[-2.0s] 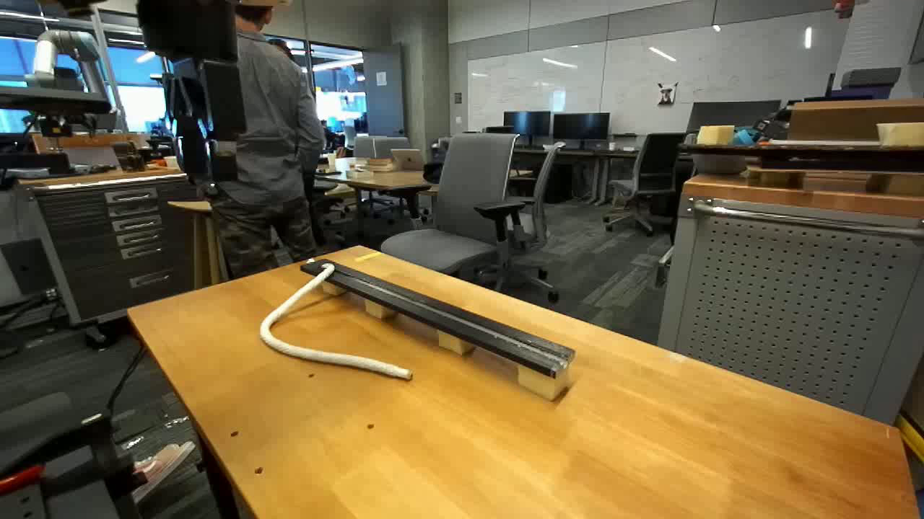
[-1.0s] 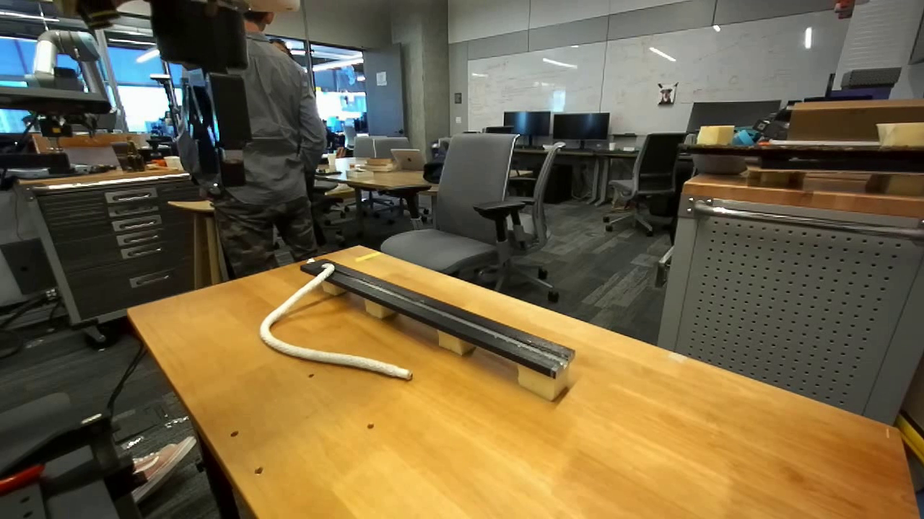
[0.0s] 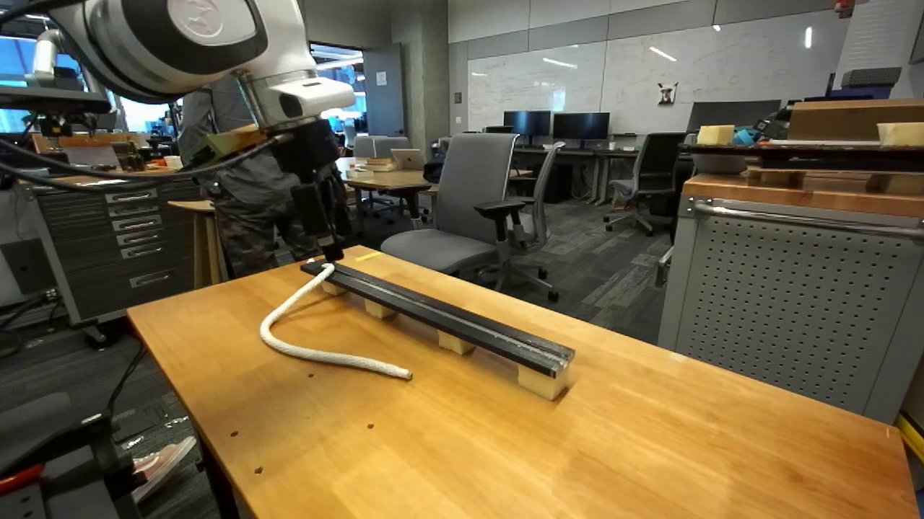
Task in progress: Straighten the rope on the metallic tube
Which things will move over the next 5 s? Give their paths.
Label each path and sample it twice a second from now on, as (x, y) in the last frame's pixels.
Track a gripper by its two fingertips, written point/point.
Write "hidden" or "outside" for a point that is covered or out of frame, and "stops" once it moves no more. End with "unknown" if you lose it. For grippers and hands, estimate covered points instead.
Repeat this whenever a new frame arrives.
white rope: (319, 333) (319, 333) (319, 333) (319, 333) (319, 333) (319, 333) (319, 333) (319, 333) (320, 334) (337, 324) (359, 304)
gripper: (338, 258)/(347, 235) (344, 279)/(357, 257) (359, 299)/(369, 277) (368, 325)/(378, 301) (379, 346)/(388, 320) (382, 361)/(392, 332) (388, 373)/(398, 345) (390, 381)/(396, 364) (393, 376)/(394, 372) (412, 351)/(413, 347) (428, 288)/(430, 284)

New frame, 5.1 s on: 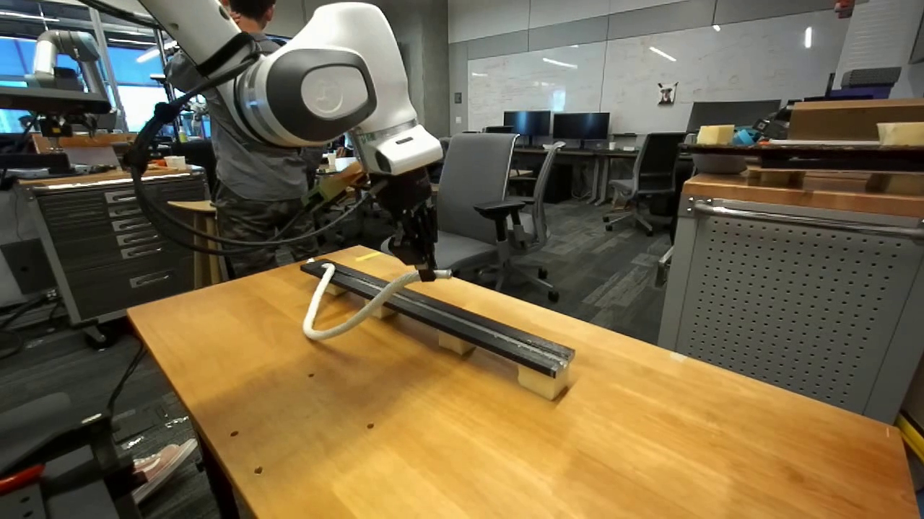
white rope: (362, 301) (393, 267) (405, 252) (409, 246) (413, 241) (417, 258) (421, 275) (425, 291) (437, 282) (445, 291) (442, 303)
gripper: (430, 279)/(432, 276) (456, 222)/(458, 218) (462, 200)/(465, 195) (469, 193)/(472, 189) (479, 194)/(482, 190) (477, 239)/(480, 234) (503, 241)/(506, 237) (501, 280)/(503, 276) (527, 291)/(529, 286) (539, 301)/(542, 296) (540, 322)/(542, 318)

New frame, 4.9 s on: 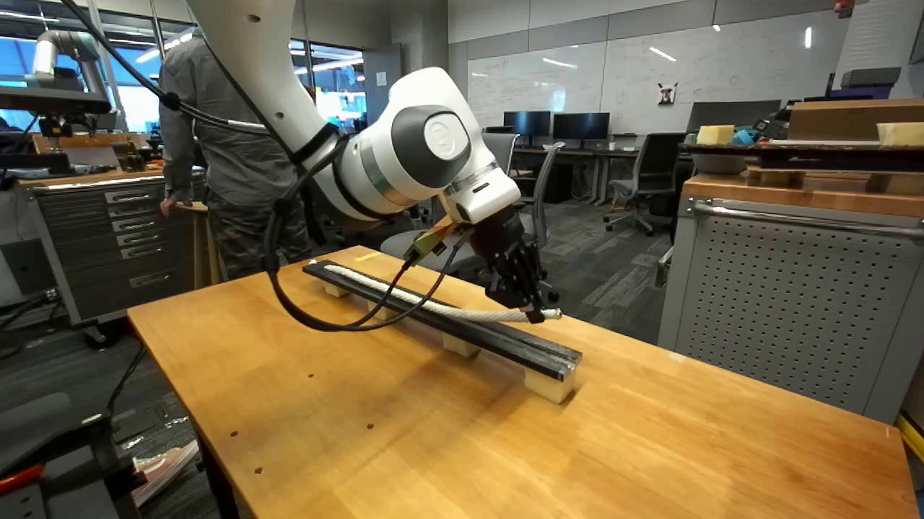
gripper: (539, 321)/(541, 317) (545, 327)/(548, 323) (542, 339)/(544, 335) (543, 344)/(546, 340) (546, 352)/(549, 348) (548, 351)/(551, 347) (544, 357)/(559, 334) (542, 337)/(559, 307) (494, 263)/(499, 238) (428, 225)/(422, 209) (379, 207)/(361, 198)

